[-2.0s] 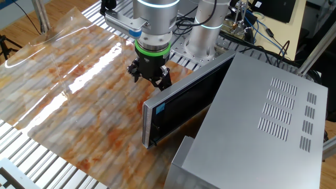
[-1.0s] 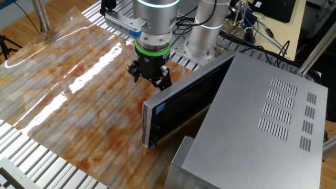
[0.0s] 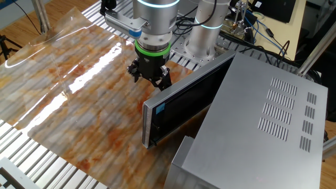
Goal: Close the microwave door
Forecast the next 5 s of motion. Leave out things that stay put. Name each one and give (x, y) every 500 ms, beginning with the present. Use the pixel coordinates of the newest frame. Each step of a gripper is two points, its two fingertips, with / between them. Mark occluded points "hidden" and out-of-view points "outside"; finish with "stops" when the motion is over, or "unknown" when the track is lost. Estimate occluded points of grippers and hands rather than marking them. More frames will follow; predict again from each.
gripper: (162, 94)/(136, 80) (162, 94)/(137, 81) (155, 93)/(144, 85) (150, 90)/(149, 90) (149, 90)/(149, 90) (149, 90)/(149, 90) (149, 90)/(149, 90) (146, 92)/(146, 92) (145, 92)/(145, 92) (150, 94)/(150, 94) (156, 97)/(156, 97)

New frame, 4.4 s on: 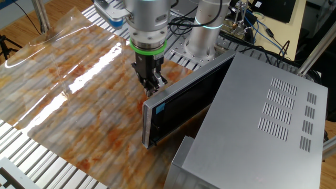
silver microwave door: (186, 99) (188, 101) (190, 103) (192, 105) (196, 107) (198, 109) (201, 110) stops
gripper: (149, 93)/(149, 93) (155, 96)/(155, 96) (159, 99)/(159, 99) (164, 101)/(164, 101) (168, 103)/(168, 103) (173, 105)/(173, 105) (178, 106)/(178, 106) (182, 107)/(182, 107) stops

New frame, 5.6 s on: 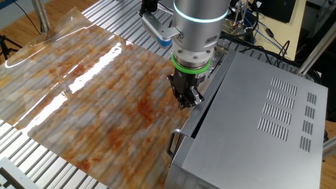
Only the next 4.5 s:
gripper: (183, 106)/(183, 106) (183, 106)/(183, 106) (183, 106)/(183, 106) (183, 106)/(183, 106) (183, 106)/(183, 106) (188, 108)/(188, 108) (188, 108)/(188, 108) (184, 109)/(184, 109) (175, 108)/(175, 108) (165, 106)/(165, 106)

